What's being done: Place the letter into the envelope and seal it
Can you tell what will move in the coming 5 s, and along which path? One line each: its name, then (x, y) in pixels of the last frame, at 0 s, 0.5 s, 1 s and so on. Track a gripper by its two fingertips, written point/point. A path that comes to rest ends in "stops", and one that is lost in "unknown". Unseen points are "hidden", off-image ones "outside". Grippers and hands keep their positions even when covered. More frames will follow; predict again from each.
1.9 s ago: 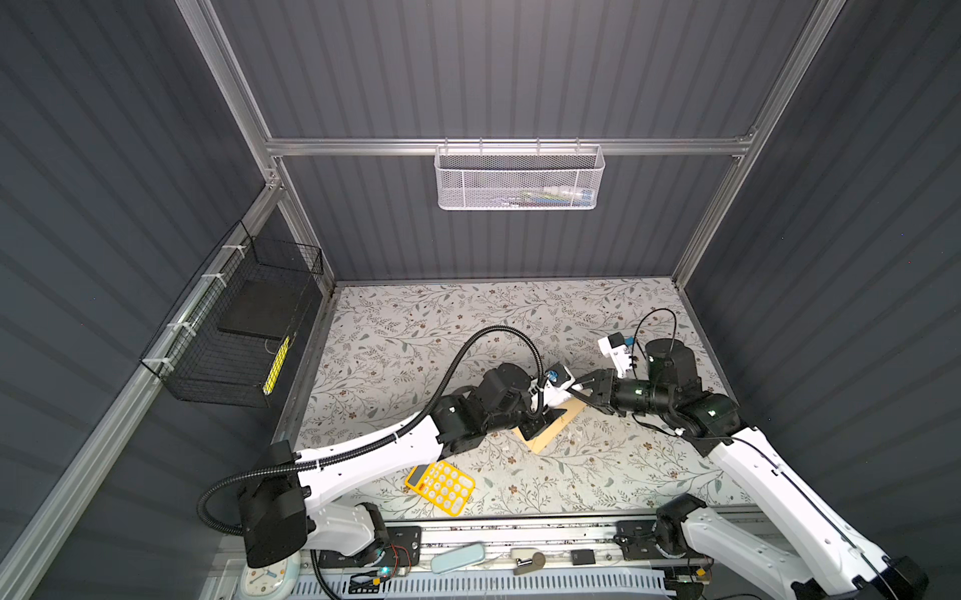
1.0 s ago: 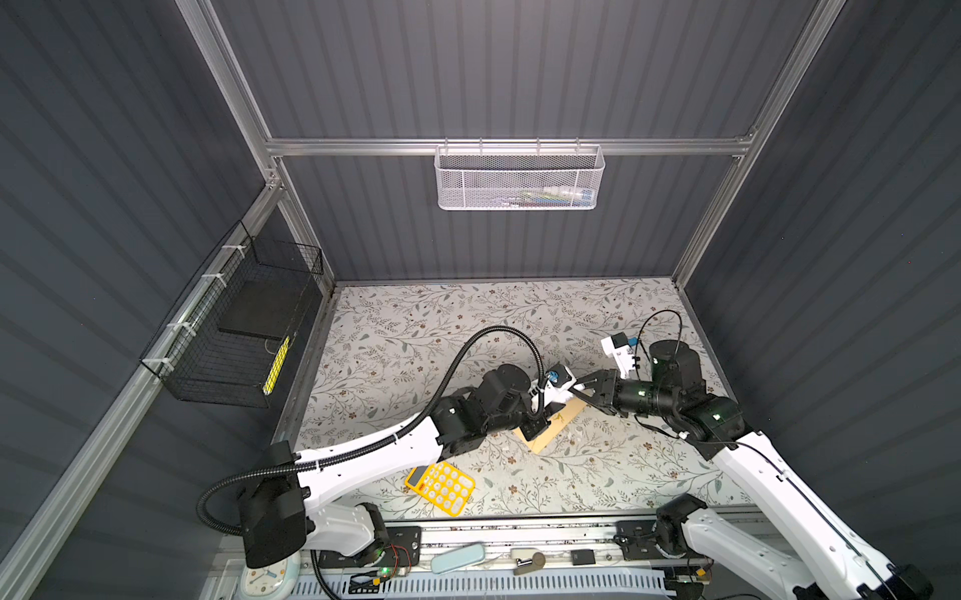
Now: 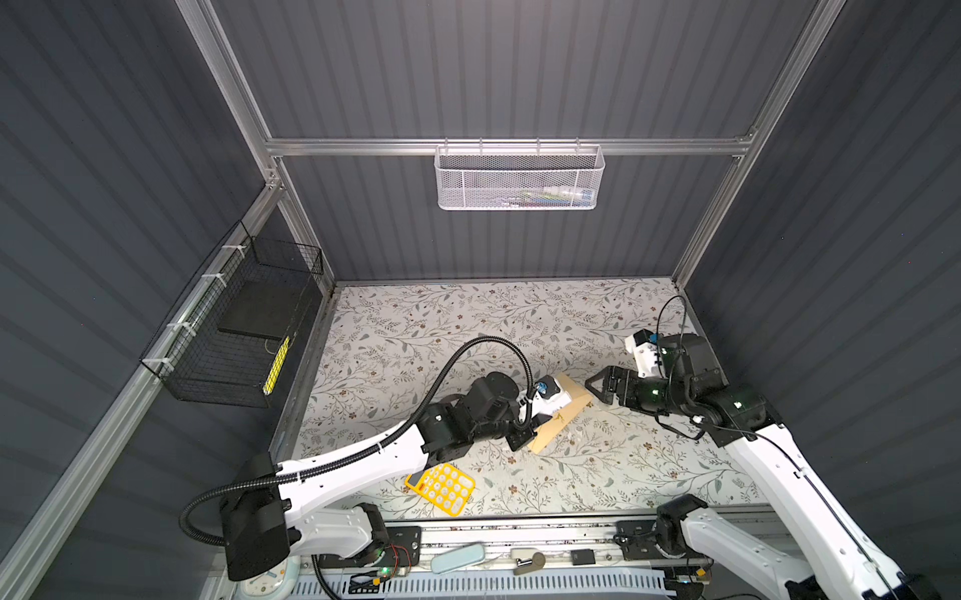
robot's left gripper: (545, 408)/(550, 418) (536, 416)/(541, 426) (530, 418)/(535, 428) (529, 418)/(533, 429) (529, 418)/(533, 429) (529, 418)/(533, 429) (529, 418)/(533, 428) (529, 417)/(534, 427) (532, 418)/(537, 428) (542, 418)/(547, 427) (542, 404)/(548, 412)
robot's right gripper: (585, 382)/(613, 390) (592, 392)/(630, 394) (589, 397)/(623, 398) (594, 400)/(617, 401) (597, 403)/(613, 404) (599, 405)/(611, 406) (600, 405)/(611, 406) (602, 406)/(611, 406) (603, 402)/(612, 402) (600, 386)/(608, 387) (585, 383)/(592, 383)

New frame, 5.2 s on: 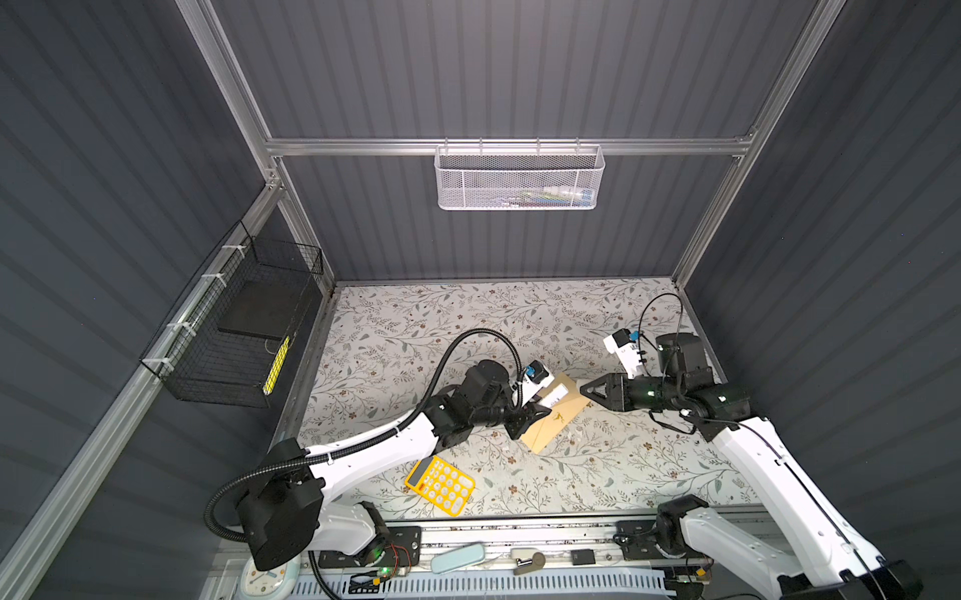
robot's left gripper: (544, 404)/(550, 412) (545, 402)/(550, 410) (547, 402)/(552, 410) (546, 405)/(551, 414) (544, 409)/(549, 418) (542, 410)/(545, 420) (542, 412)/(545, 422) (533, 410)/(538, 418) (500, 425)/(507, 430) (482, 420)/(491, 423) (478, 421)/(487, 423)
robot's right gripper: (580, 388)/(585, 388) (574, 392)/(578, 392) (571, 393)/(574, 393) (567, 392)/(570, 392) (565, 397)/(567, 397) (560, 404)/(562, 404) (557, 407)/(561, 407) (561, 404)/(577, 407) (576, 399)/(601, 409) (588, 426)/(592, 428) (585, 418)/(585, 418)

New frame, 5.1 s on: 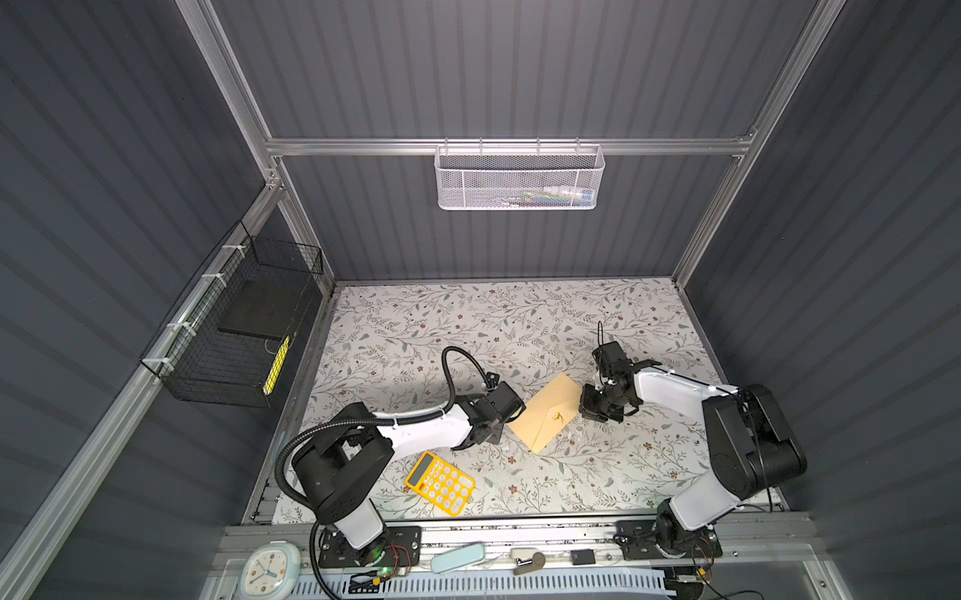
robot's left gripper: (477, 421)/(486, 423) (474, 420)/(483, 421) (477, 423)/(485, 423) (479, 431)/(487, 430) (478, 433)/(492, 431) (477, 421)/(498, 418) (451, 346)/(494, 349) (393, 325)/(443, 330) (361, 367)/(403, 362) (368, 377)/(405, 374) (379, 375)/(415, 375)
robot's right gripper: (583, 414)/(583, 414) (571, 395)/(571, 395) (565, 392)/(569, 393) (568, 379)/(577, 382) (572, 384)/(583, 388) (574, 382)/(599, 389) (602, 359)/(638, 363) (629, 355)/(670, 357) (631, 367)/(673, 371) stops

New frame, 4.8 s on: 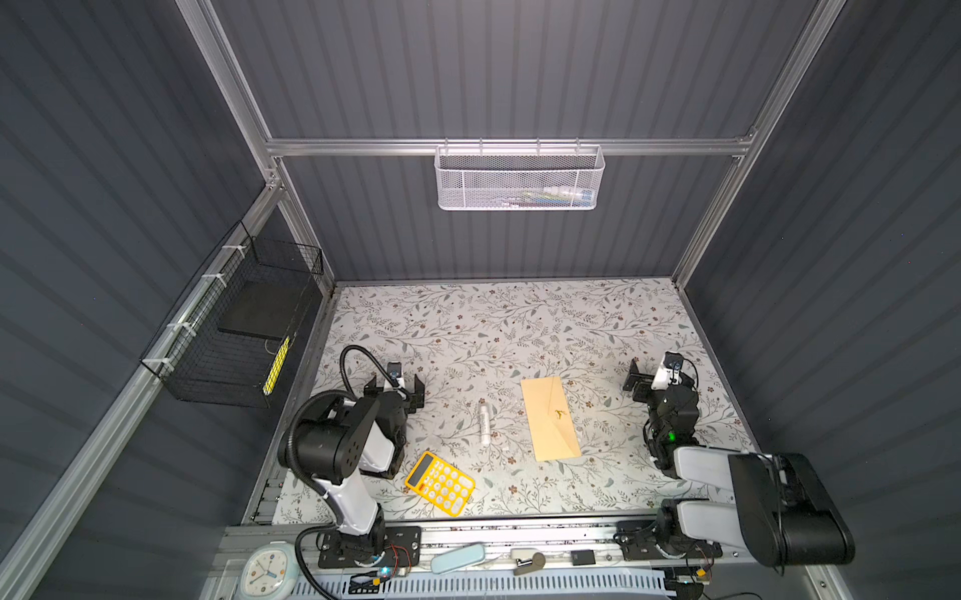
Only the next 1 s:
robot's left gripper: (377, 377)/(413, 376) (373, 355)/(408, 353) (373, 365)/(407, 362)

